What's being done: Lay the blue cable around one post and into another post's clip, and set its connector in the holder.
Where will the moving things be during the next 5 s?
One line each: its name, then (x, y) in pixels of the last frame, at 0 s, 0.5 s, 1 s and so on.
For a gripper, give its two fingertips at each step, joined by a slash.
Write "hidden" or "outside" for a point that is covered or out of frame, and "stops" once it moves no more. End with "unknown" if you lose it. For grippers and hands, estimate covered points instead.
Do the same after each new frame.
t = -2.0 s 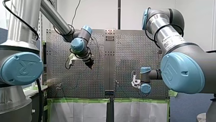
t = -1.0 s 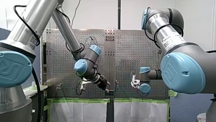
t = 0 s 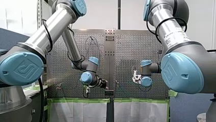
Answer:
left gripper: (108, 89)/(108, 82) (112, 87)/(111, 81) (114, 84)/(112, 78) (113, 83)/(110, 76) (112, 83)/(109, 77) (113, 83)/(110, 77) (110, 82)/(106, 76) (106, 81)/(104, 76) (106, 81)/(105, 79) (107, 85)/(106, 83) (110, 87)/(109, 85)
right gripper: (140, 79)/(142, 79) (140, 77)/(142, 77) (137, 77)/(139, 77) (134, 74)/(136, 74) (132, 72)/(134, 72) (129, 72)/(130, 72) (125, 72)/(127, 72) (123, 71)/(125, 71) (127, 71)/(129, 71) (133, 73)/(134, 73) (138, 78)/(140, 78)

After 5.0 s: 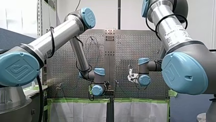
left gripper: (110, 87)/(109, 85) (110, 86)/(109, 84) (112, 91)/(111, 89) (112, 91)/(111, 89) (112, 91)/(111, 89) (111, 89)/(109, 87) (109, 89)/(107, 87) (108, 88)/(106, 86) (107, 88)/(106, 85) (106, 86)/(105, 84) (106, 85)/(105, 83)
right gripper: (138, 78)/(140, 78) (138, 79)/(140, 79) (139, 78)/(141, 78) (140, 79)/(142, 79) (141, 80)/(143, 80) (142, 80)/(144, 80) (144, 80)/(145, 80) (145, 80)/(147, 80) (146, 80)/(148, 80) stops

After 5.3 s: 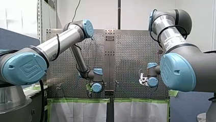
left gripper: (106, 84)/(105, 82) (107, 86)/(106, 82) (111, 89)/(110, 83) (114, 89)/(113, 82) (114, 87)/(114, 81) (115, 85)/(115, 80) (115, 85)/(115, 80) (115, 83)/(114, 77) (111, 77)/(110, 71) (104, 74)/(104, 68) (98, 67)/(98, 60)

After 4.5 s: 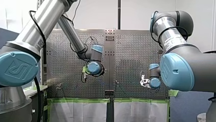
blue cable with connector: (99, 68) (99, 68) (99, 68) (99, 68) (99, 68) (99, 68) (99, 68) (99, 68) (99, 68) (100, 67) (103, 66)
left gripper: (104, 74)/(104, 68) (98, 67)/(98, 60) (93, 57)/(92, 50) (91, 47)/(89, 41) (91, 44)/(88, 39) (90, 46)/(87, 41) (88, 47)/(86, 43) (87, 47)/(85, 44) (86, 47)/(85, 45) stops
right gripper: (149, 81)/(151, 81) (149, 81)/(150, 81) (148, 81)/(150, 81) (148, 81)/(150, 81) (148, 81)/(150, 81) (148, 81)/(150, 81) (148, 81)/(150, 81) (149, 80)/(151, 80) (149, 78)/(151, 78) (149, 71)/(151, 71) (150, 62)/(152, 62)

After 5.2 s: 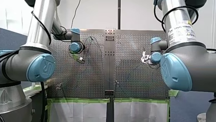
right gripper: (151, 59)/(152, 59) (153, 50)/(155, 50) (156, 48)/(158, 48) (158, 49)/(160, 49) (160, 48)/(162, 48) (162, 50)/(164, 50) (162, 49)/(164, 49) (164, 50)/(166, 50) stops

